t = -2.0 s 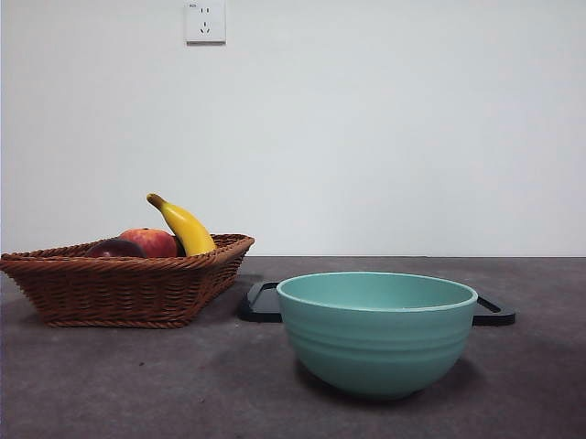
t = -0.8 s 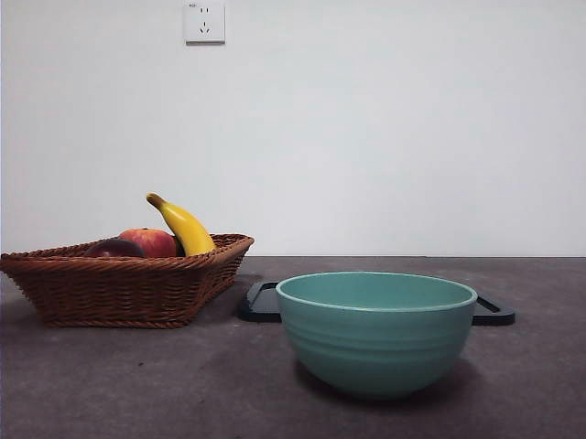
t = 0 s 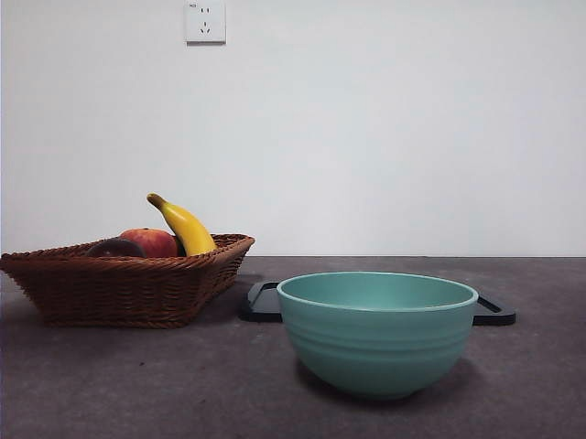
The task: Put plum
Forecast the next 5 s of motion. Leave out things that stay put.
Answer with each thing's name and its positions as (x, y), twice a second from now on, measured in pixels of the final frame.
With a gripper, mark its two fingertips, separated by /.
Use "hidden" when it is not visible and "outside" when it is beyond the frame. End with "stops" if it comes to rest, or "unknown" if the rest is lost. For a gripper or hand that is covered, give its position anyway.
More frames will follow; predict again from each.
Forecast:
dark red plum: (114, 269) (114, 269) (114, 269) (114, 269) (114, 269) (114, 269) (114, 269) (114, 269) (115, 269) (162, 147) (315, 123)
left gripper: outside outside outside outside (48, 136)/(116, 109) (81, 208)/(149, 196) (83, 252)/(150, 250) (82, 277)/(147, 276) (96, 277)/(144, 277) (140, 157)/(197, 151) (291, 145)/(357, 111)

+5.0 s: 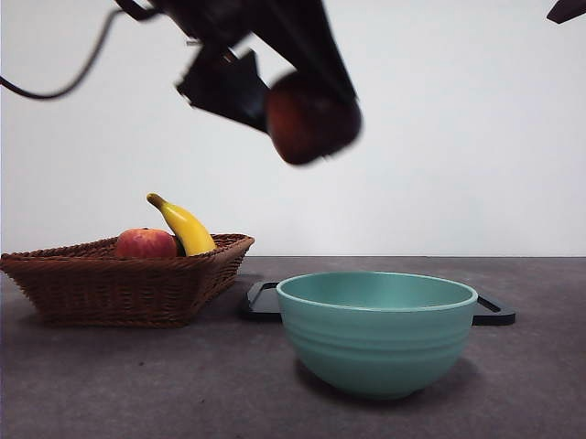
dark red plum: (313, 117) (359, 256) (368, 310) (371, 318) (372, 320) (372, 320) (372, 320) (372, 320) (372, 320) (371, 318) (369, 307)
teal bowl: (377, 334) (377, 334) (377, 334) (377, 334) (377, 334) (377, 334) (377, 334) (377, 334) (377, 334) (377, 332) (375, 319)
left gripper: (288, 140)/(355, 104) (343, 269)/(405, 275) (353, 316)/(411, 335) (364, 291)/(426, 318) (319, 161)/(375, 159) outside (51, 69)/(78, 0) (44, 68)/(69, 0) stops
right gripper: (550, 19)/(584, 73) (550, 19)/(584, 73) (550, 19)/(584, 73) (550, 19)/(584, 73) (550, 19)/(584, 73) (550, 19)/(584, 73) (550, 19)/(584, 78) (501, 24)/(551, 104) (436, 229)/(500, 262) (417, 298)/(466, 306) (417, 300)/(441, 302)

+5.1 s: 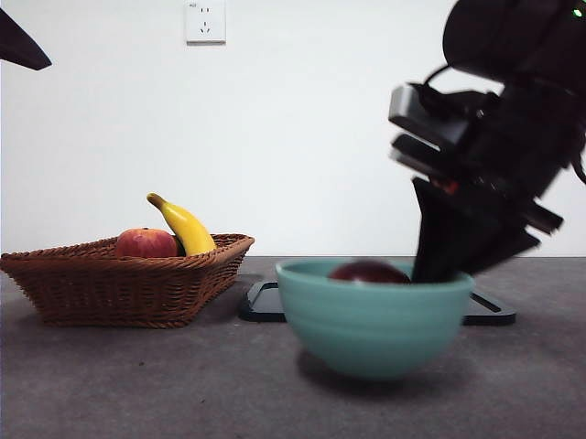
dark red plum: (369, 305) (354, 199) (362, 264) (359, 269) stops
teal bowl: (375, 316) (353, 206) (362, 269) (360, 275) stops
left gripper: (45, 68)/(69, 0) (45, 68)/(69, 0) (45, 68)/(69, 0) (45, 68)/(69, 0) (45, 68)/(69, 0) (45, 68)/(69, 0) (45, 68)/(69, 0) (67, 60)/(95, 0) (180, 53)/(222, 6) (295, 116)/(346, 84) (331, 204)/(384, 191)
right gripper: (417, 300)/(436, 302) (393, 192)/(404, 194) (397, 256)/(407, 257) (387, 227)/(413, 233) (426, 91)/(460, 105) (491, 30)/(529, 58) (524, 20)/(556, 62) (527, 19)/(558, 63) (527, 18)/(557, 62) (534, 10)/(563, 56) (552, 8)/(580, 54)

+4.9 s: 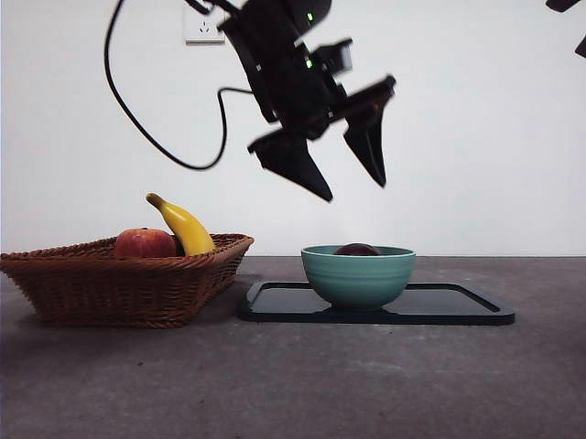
dark red plum: (358, 271) (358, 271) (358, 271) (354, 270) (352, 267) (354, 161) (247, 70) (154, 21) (143, 174) (135, 240) (132, 262)
left gripper: (331, 200)/(384, 187) (336, 229)/(388, 222) (340, 258)/(393, 256) (335, 275)/(383, 272) (333, 277)/(378, 273) (336, 170)/(387, 167) (229, 81)/(281, 76) (135, 31)/(193, 29) (124, 179)/(184, 182) (128, 235)/(178, 248) (126, 263)/(170, 276)
right gripper: (552, 8)/(580, 54) (555, 10)/(583, 55) (556, 10)/(583, 56) (556, 10)/(583, 56) (556, 10)/(583, 56) (556, 10)/(583, 55) (565, 0)/(584, 45) stops

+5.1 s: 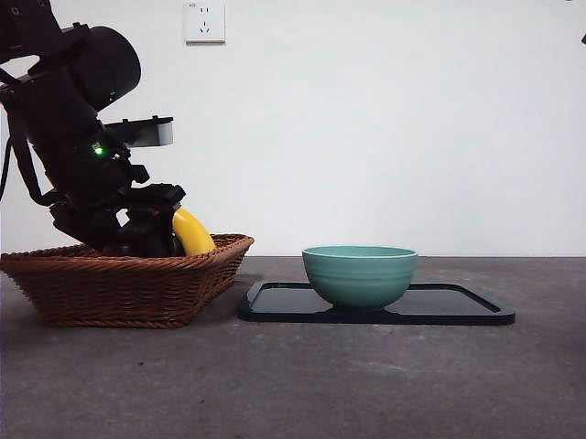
teal bowl: (361, 277) (361, 277) (361, 277) (361, 277) (361, 277) (361, 277) (361, 277) (361, 277) (361, 277) (359, 233) (360, 134)
left gripper: (125, 269)/(168, 282) (112, 277)/(154, 290) (116, 260)/(165, 275) (116, 145)/(168, 139) (77, 53)/(110, 0) (47, 57)/(75, 0) stops
right gripper: (566, 0)/(584, 43) (559, 0)/(579, 39) (559, 0)/(579, 39) (550, 0)/(571, 35) (548, 0)/(570, 35) (548, 0)/(570, 35) (487, 26)/(520, 54) (413, 138)/(450, 153) (393, 232)/(423, 241) (396, 225)/(415, 230) (405, 127)/(414, 130)

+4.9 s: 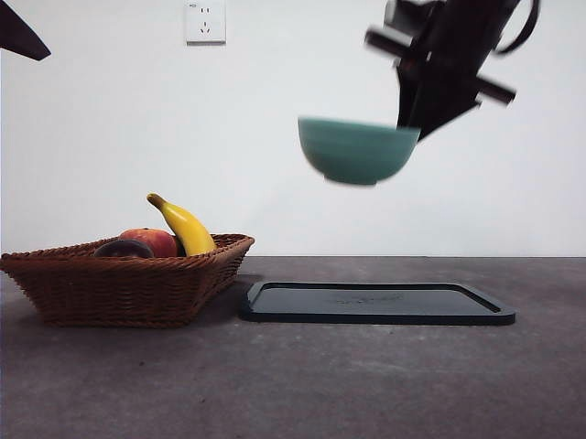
teal bowl: (357, 150) (371, 76) (368, 263) (367, 329) (361, 334) stops
left gripper: (46, 58)/(73, 0) (43, 59)/(70, 0) (43, 59)/(70, 0) (43, 59)/(70, 0) (42, 59)/(70, 0) (39, 61)/(66, 0) (37, 59)/(64, 0) (34, 54)/(62, 0) (38, 38)/(65, 0) (46, 20)/(72, 0) (52, 16)/(76, 0)
right gripper: (400, 143)/(408, 145) (423, 70)/(438, 74) (414, 243)/(430, 250) (412, 309)/(434, 313) (404, 271)/(441, 276) (441, 104)/(469, 125) (505, 3)/(531, 38) outside outside outside outside

